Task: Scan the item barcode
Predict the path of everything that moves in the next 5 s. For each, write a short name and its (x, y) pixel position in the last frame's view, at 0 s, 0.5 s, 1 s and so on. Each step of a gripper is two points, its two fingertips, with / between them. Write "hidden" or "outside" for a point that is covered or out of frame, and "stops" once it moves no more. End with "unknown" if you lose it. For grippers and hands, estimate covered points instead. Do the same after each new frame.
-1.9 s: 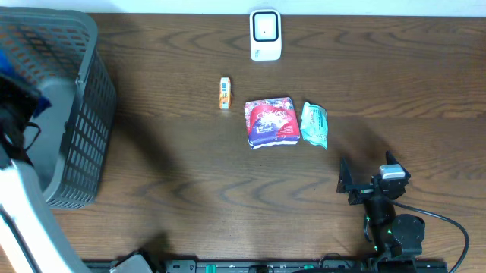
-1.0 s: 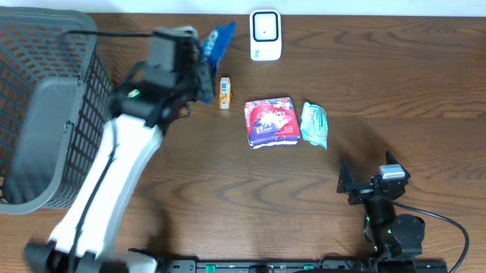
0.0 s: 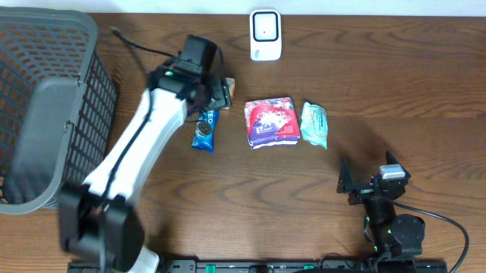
robot's left gripper: (196, 100)/(223, 94) (114, 109)/(158, 92) (104, 146)/(150, 130) stops
robot's right gripper: (342, 157)/(384, 152) (342, 157)/(384, 152) (342, 157)/(384, 152) (333, 159)/(370, 149) (327, 184)/(348, 153) (325, 151)/(353, 127) (310, 132)/(335, 119) (309, 129)/(343, 130) (311, 115)/(334, 117) (302, 109)/(323, 110) (304, 113)/(322, 115)

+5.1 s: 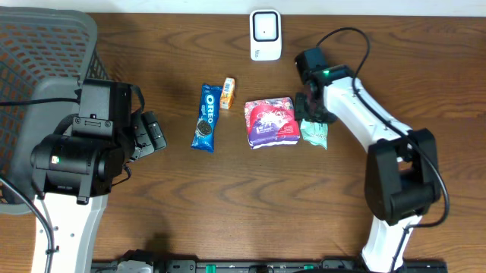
mint green packet: (314, 125) (314, 126) (313, 126) (307, 114) (306, 111) (306, 111) (306, 111) (306, 111) (316, 115) (328, 118) (340, 122)
robot's right gripper: (301, 116)/(319, 117) (304, 124)/(322, 124) (312, 122)/(318, 122) (316, 102)/(322, 106) (347, 109)/(353, 116) (295, 110)/(321, 110) (300, 107)/(323, 105) (296, 118)/(318, 114) (300, 116)/(311, 114) (317, 107)/(322, 110) (348, 124)/(355, 133)

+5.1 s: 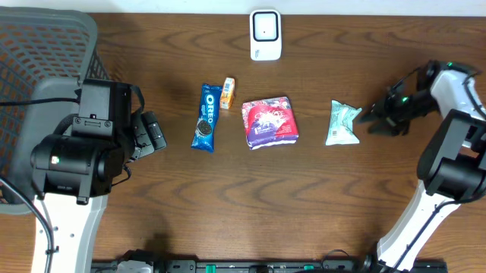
mint green packet: (342, 123) (342, 123) (342, 123) (342, 116) (342, 108) (348, 99) (356, 89) (357, 89) (358, 90) stops
robot's right gripper: (358, 122)/(367, 131) (347, 119)/(351, 121) (341, 125)/(341, 125) (342, 106)/(347, 107) (348, 96)/(355, 97) (333, 126)/(341, 128) (343, 114)/(351, 115) (350, 86)/(354, 86) (351, 75)/(360, 77) (358, 83)/(368, 86) (314, 71)/(339, 77)

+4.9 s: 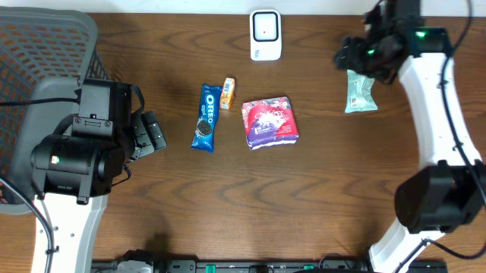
purple and red square pack: (270, 122) (270, 122) (270, 122) (322, 96) (317, 101) (289, 106) (276, 121) (276, 121) (273, 124) (280, 114) (316, 97)
robot's right gripper: (333, 59)/(357, 66) (273, 117)/(296, 120) (282, 126)/(282, 126) (336, 94)/(337, 94) (321, 102)/(323, 102) (262, 119)/(282, 112) (265, 83)/(300, 78) (267, 94)/(299, 88) (275, 109)/(287, 108) (293, 98)/(293, 98) (330, 85)/(330, 85)

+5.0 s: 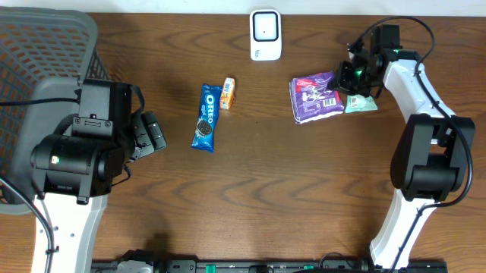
small orange packet: (227, 93) (227, 93) (227, 93) (227, 93) (227, 93) (230, 96) (243, 102) (259, 99) stops
robot's right gripper: (330, 85)/(330, 85) (336, 82)/(336, 82) (334, 81)/(344, 87) (313, 54)/(332, 62) (230, 76)/(256, 76) (226, 99)/(238, 100) (248, 106)/(251, 106) (263, 100)/(282, 102) (225, 81)/(252, 81) (203, 114)/(225, 116) (199, 116)/(215, 118)

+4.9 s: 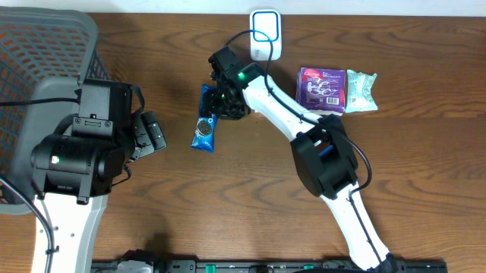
blue Oreo packet: (207, 118) (216, 104) (226, 90) (234, 98) (236, 108) (236, 108) (236, 108) (241, 110) (212, 104) (199, 118) (196, 124)
small orange packet: (263, 99) (263, 99) (263, 99) (263, 99) (263, 99) (263, 99) (263, 99) (263, 99) (263, 99) hidden (275, 100)
robot's right gripper: (202, 115)/(219, 117) (214, 122)/(214, 122) (250, 84)/(250, 84) (235, 104)/(237, 103) (200, 120)/(217, 110) (220, 108)/(239, 98) (224, 112)/(239, 104) (237, 112)/(237, 112) (201, 106)/(201, 106) (193, 119)/(194, 120) (228, 98)/(236, 102)

